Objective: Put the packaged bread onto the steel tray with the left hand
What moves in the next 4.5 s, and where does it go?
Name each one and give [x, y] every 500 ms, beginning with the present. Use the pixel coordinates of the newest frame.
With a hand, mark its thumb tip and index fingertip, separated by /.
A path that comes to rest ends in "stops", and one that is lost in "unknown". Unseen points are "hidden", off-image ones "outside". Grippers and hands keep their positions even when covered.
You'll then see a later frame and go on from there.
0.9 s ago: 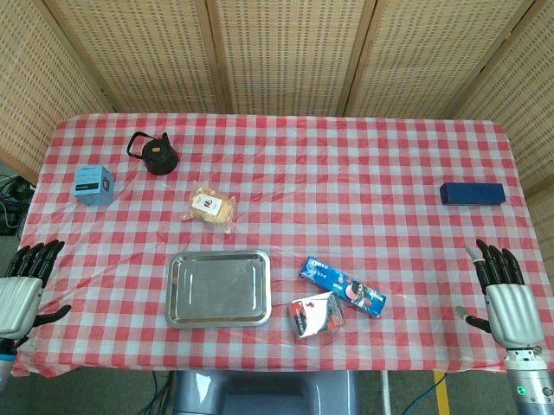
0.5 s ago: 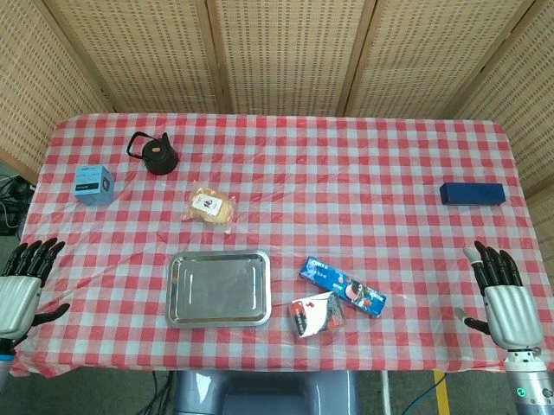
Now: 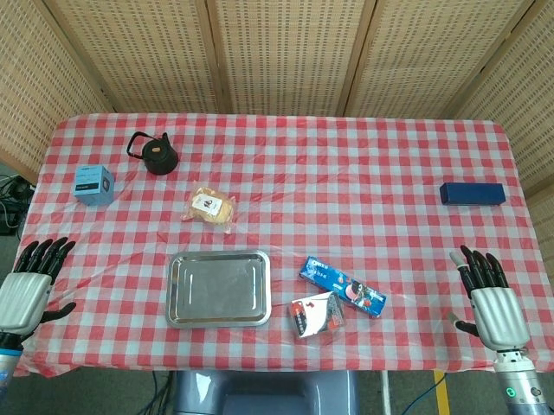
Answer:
packaged bread: [210, 207] [210, 207] [210, 207] [210, 207] [212, 206] [218, 211] [215, 255] [214, 279] [213, 293] [213, 293]
left robot hand: [75, 304]/[75, 242] [120, 260]/[129, 199] [160, 227]/[174, 171] [188, 222]/[204, 172] [201, 224]/[217, 184] [208, 226]/[225, 194] [200, 268]/[222, 235] [198, 291]/[222, 252] [192, 303]/[219, 256] [186, 302]/[216, 246]
right robot hand: [449, 316]/[452, 253] [442, 322]/[440, 259] [448, 323]/[444, 256] [457, 319]/[455, 252] [464, 315]/[466, 248] [466, 312]/[472, 247] [458, 317]/[465, 251] [456, 318]/[463, 254] stops

